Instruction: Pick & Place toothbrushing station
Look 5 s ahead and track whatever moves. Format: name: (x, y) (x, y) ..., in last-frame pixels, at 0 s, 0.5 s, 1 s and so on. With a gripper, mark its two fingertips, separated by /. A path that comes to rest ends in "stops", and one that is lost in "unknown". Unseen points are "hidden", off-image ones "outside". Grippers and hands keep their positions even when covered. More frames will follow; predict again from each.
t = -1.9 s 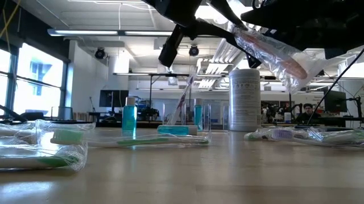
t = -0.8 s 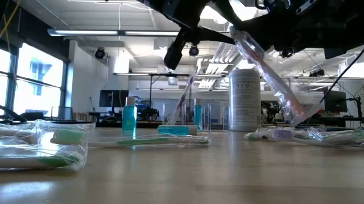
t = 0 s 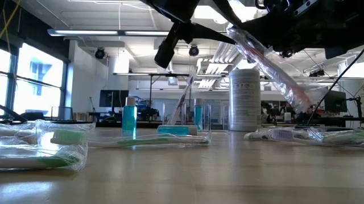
wrapped orange toothbrush: (274, 72) (224, 78) (233, 37) (227, 57) (220, 73) (213, 89) (208, 99) stops
robot's left gripper: (245, 29)/(237, 41) (212, 19)/(202, 36) (143, 39)/(134, 41) (123, 44)/(117, 41) (108, 62)/(102, 59) (112, 65)/(106, 62) (112, 65)/(106, 62) (105, 75)/(99, 71) (109, 82)/(104, 79) (114, 87)/(109, 85) (114, 92)/(108, 91)
robot's right gripper: (231, 31)/(231, 31) (231, 21)/(231, 21) (241, 3)/(241, 3) (233, 26)/(233, 26) (219, 48)/(219, 48) (210, 66)/(210, 66) (207, 66)/(212, 68) (221, 57)/(226, 59) (279, 92)/(278, 95) (295, 115)/(291, 116) (309, 144)/(305, 141)

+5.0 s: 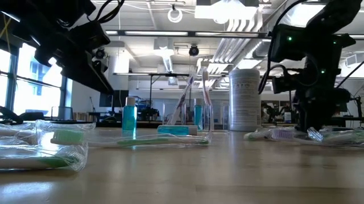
wrapped purple toothbrush: (295, 134) (291, 134) (263, 96) (224, 38) (179, 18) (156, 21) (150, 23) (148, 26) (148, 26) (149, 26) (153, 25)
wrapped green toothbrush: (268, 134) (258, 132) stops
robot's left gripper: (114, 92)/(108, 91) (118, 87)/(115, 84) (129, 69)/(125, 63) (145, 31)/(143, 16) (147, 17)/outside (146, 30)/(145, 13) (147, 29)/(146, 12) (149, 34)/(148, 16) (153, 30)/(152, 13) (153, 30)/(153, 24) (153, 29)/(153, 27)
robot's right gripper: (309, 144)/(305, 141) (305, 142)/(305, 141) (275, 105)/(275, 104) (222, 32)/(222, 31) (183, 19)/(183, 18) (164, 17)/(164, 16) (163, 27)/(163, 26) (160, 29)/(160, 27) (160, 29)/(160, 28) (160, 29)/(160, 28) (161, 31)/(160, 19)

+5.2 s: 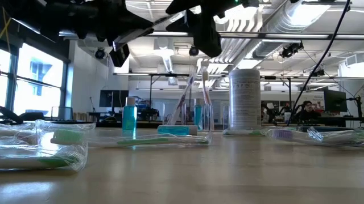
wrapped purple toothbrush: (155, 24) (154, 25) (153, 26) (154, 28) (161, 32) (164, 33) (170, 34) (176, 36) (177, 38) (177, 39) (193, 53)
robot's left gripper: (154, 28)/(153, 26) (155, 32)/(155, 31) (152, 39)/(152, 38) (154, 32)/(154, 31) (162, 38)/(162, 37) (166, 39)/(166, 38) (168, 39)/(168, 38) (177, 45)/(177, 44) (176, 46)/(176, 45) (176, 49)/(175, 46) (172, 64)/(172, 59)
robot's right gripper: (169, 28)/(170, 14) (192, 34)/(194, 25) (223, 50)/(225, 48) (196, 23)/(196, 28) (190, 17)/(191, 22) (190, 15)/(191, 23) (191, 8)/(191, 18) (190, 15)/(190, 24) (190, 19)/(190, 23) (190, 22)/(190, 22) (199, 41)/(199, 41)

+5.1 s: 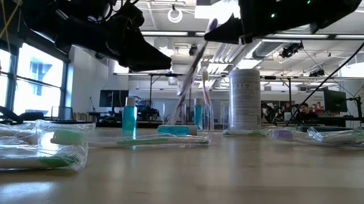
wrapped purple toothbrush: (197, 57) (208, 73) (218, 89) (221, 96) (219, 97) (218, 99) (223, 100) stops
robot's left gripper: (171, 66)/(172, 61) (169, 70)/(166, 63) (168, 74)/(164, 67) (168, 74)/(164, 67) (167, 75)/(164, 69) (166, 77)/(163, 70) (165, 79)/(160, 75) (119, 83)/(110, 76) (79, 89)/(56, 79) (62, 115)/(37, 116) (46, 140)/(15, 145)
robot's right gripper: (206, 36)/(206, 37) (230, 37)/(231, 37) (225, 69)/(226, 69) (220, 83)/(220, 83) (218, 81)/(221, 82) (210, 67)/(218, 69) (202, 48)/(208, 53) (202, 19)/(201, 28) (203, 21)/(202, 31) (204, 26)/(202, 35) (204, 26)/(202, 35)

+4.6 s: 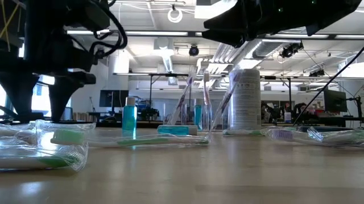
wrapped purple toothbrush: (33, 134) (34, 134) (48, 129) (96, 58) (159, 41) (180, 55) (178, 82) (176, 94) (174, 99) (174, 101) (173, 102)
robot's left gripper: (56, 121)/(29, 123) (43, 143)/(15, 147) (32, 144)/(28, 144) (90, 73)/(89, 73) (163, 46)/(163, 46) (182, 62)/(182, 62) (178, 86)/(179, 86) (178, 98)/(179, 97) (175, 102)/(179, 97) (174, 99)/(180, 91) (169, 96)/(176, 90)
robot's right gripper: (204, 26)/(202, 35) (204, 26)/(202, 35) (204, 26)/(202, 35) (205, 30)/(203, 39) (206, 35)/(204, 43) (206, 37)/(204, 44) stops

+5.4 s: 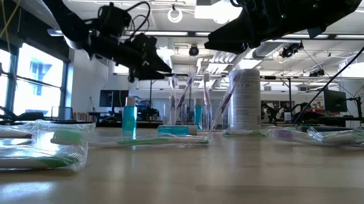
small blue mouthwash bottle: (130, 117) (130, 117) (130, 117) (133, 119) (136, 125) (136, 130) (136, 130) (136, 130) (136, 130) (136, 120) (142, 82)
robot's left gripper: (165, 77)/(171, 70) (132, 77)/(132, 72) (129, 81)/(126, 80) (134, 96)/(132, 96) (134, 99)/(132, 99) (122, 113)/(116, 115) (129, 125)/(121, 130) (132, 128)/(122, 134) (129, 133)/(125, 135) (118, 125)/(114, 126) (142, 65)/(137, 69)

